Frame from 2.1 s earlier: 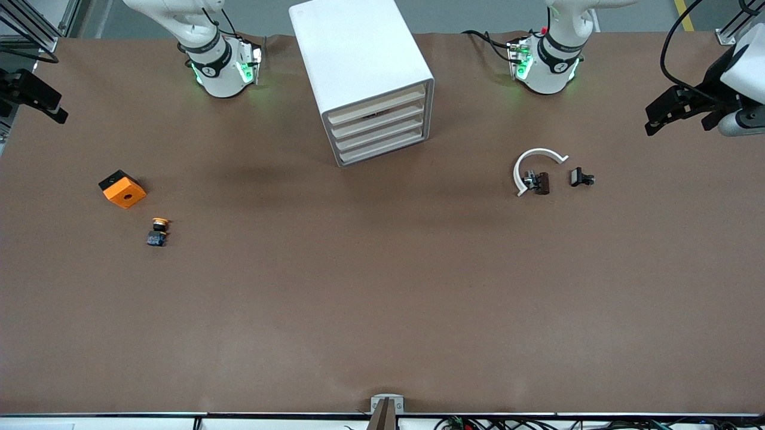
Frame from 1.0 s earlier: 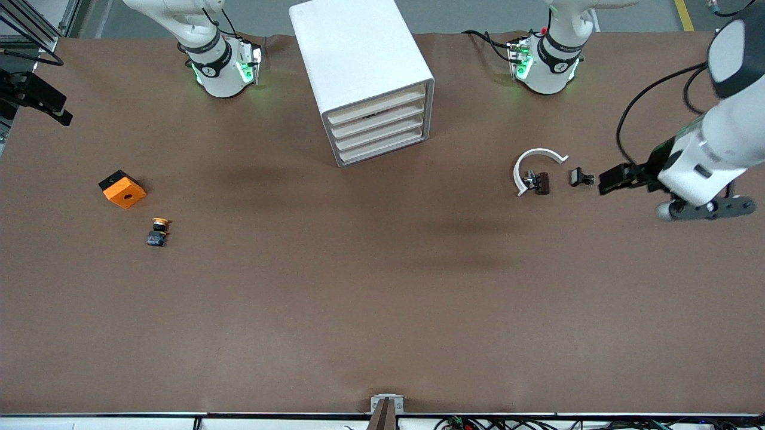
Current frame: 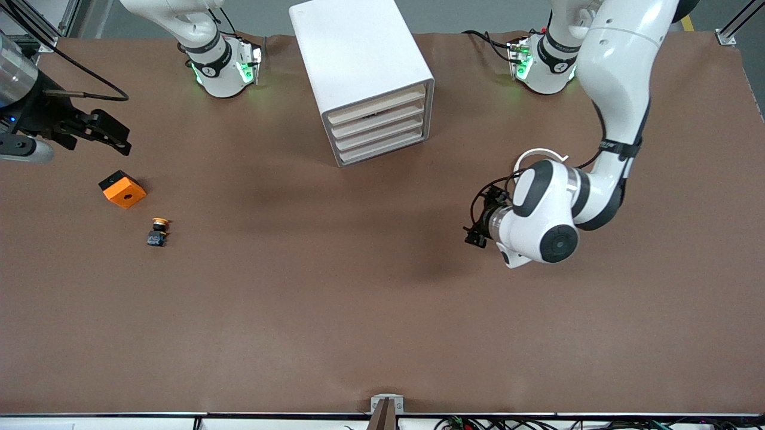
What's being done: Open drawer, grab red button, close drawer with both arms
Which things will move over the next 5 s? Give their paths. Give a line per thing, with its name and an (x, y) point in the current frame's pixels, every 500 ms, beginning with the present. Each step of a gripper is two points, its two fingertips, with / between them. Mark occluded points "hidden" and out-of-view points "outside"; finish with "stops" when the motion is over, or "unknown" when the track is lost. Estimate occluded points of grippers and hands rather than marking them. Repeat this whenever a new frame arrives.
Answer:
white drawer: (369, 87) (369, 87) (369, 87) (369, 87) (369, 87) (369, 87) (370, 88) (371, 90) (377, 114) (383, 136) (384, 138)
red push button with black base: hidden hidden hidden hidden hidden hidden hidden hidden (384, 132) (389, 152) (390, 155)
robot's left gripper: (467, 227)/(481, 197) (425, 206)/(430, 174) (408, 182)/(406, 153) (400, 158)/(397, 133) (389, 146)/(387, 128) (381, 133)/(379, 115) (376, 122)/(376, 118) (378, 124)/(377, 120) (386, 150)/(386, 147) (391, 174)/(390, 169) (401, 200)/(397, 175)
robot's right gripper: (78, 146)/(128, 151) (126, 157)/(172, 168) (203, 153)/(244, 167) (228, 157)/(267, 173) (229, 162)/(267, 178) (229, 163)/(267, 179) (229, 163)/(266, 179) (230, 163)/(268, 179) (252, 154)/(289, 173) (308, 144)/(338, 169) (344, 144)/(366, 174)

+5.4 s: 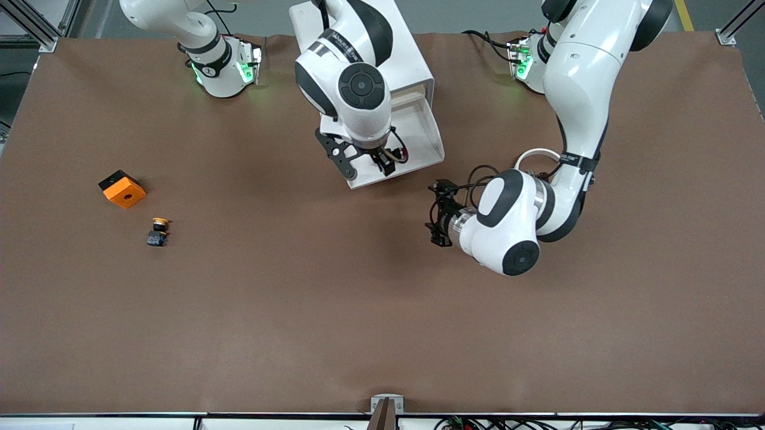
white drawer: (385, 140) (385, 140) (385, 140) (385, 140) (385, 140) (385, 140) (385, 140) (380, 124) (375, 105) (369, 87) (369, 87)
red push button with black base: (391, 156) (391, 156) (391, 157) (391, 158) (386, 161) (381, 163) (323, 166) (264, 188) (209, 215) (161, 239) (171, 237)
robot's left gripper: (426, 222)/(429, 188) (474, 255)/(479, 219) (516, 263)/(532, 229) (536, 255)/(563, 227) (520, 241)/(553, 222) (474, 216)/(506, 205) (443, 194)/(474, 184) (419, 171)/(450, 162) (408, 132)/(439, 124) (403, 121)/(433, 112) (419, 157)/(449, 141)
robot's right gripper: (361, 139)/(382, 167) (374, 130)/(393, 158) (374, 139)/(391, 167) (376, 147)/(389, 168) (380, 152)/(387, 164) (369, 156)/(377, 168) (311, 161)/(322, 173) (223, 193)/(239, 199) (167, 237)/(183, 237) (154, 254)/(169, 252) (174, 245)/(188, 243)

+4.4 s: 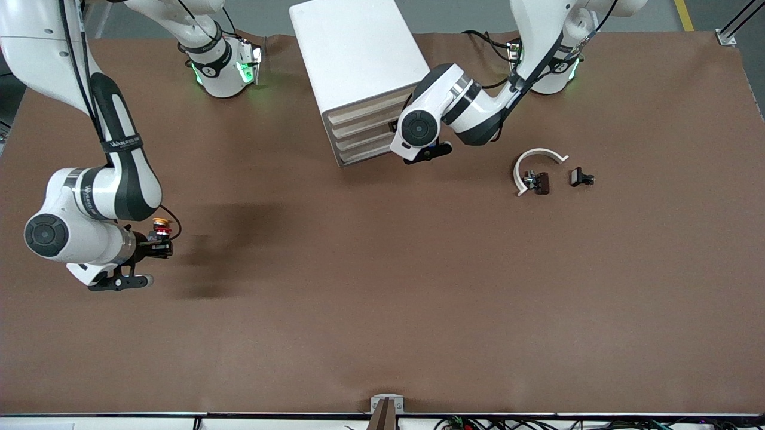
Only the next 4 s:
red push button with black base: (160, 239) (170, 237) (177, 235) stops
robot's left gripper: (403, 121)/(433, 112) (413, 149)/(443, 134) (482, 215)/(511, 194) (565, 249)/(598, 228) (626, 233)/(669, 220) (639, 201)/(689, 192) (646, 180)/(697, 173) (639, 139)/(694, 133) (642, 119)/(695, 116)
robot's right gripper: (153, 253)/(168, 252) (173, 245)/(187, 244) (168, 244)/(182, 243) (169, 244)/(182, 244) (168, 245)/(183, 244) (159, 244)/(190, 243) (158, 230)/(191, 232) (135, 200)/(173, 202) (105, 161)/(148, 164)

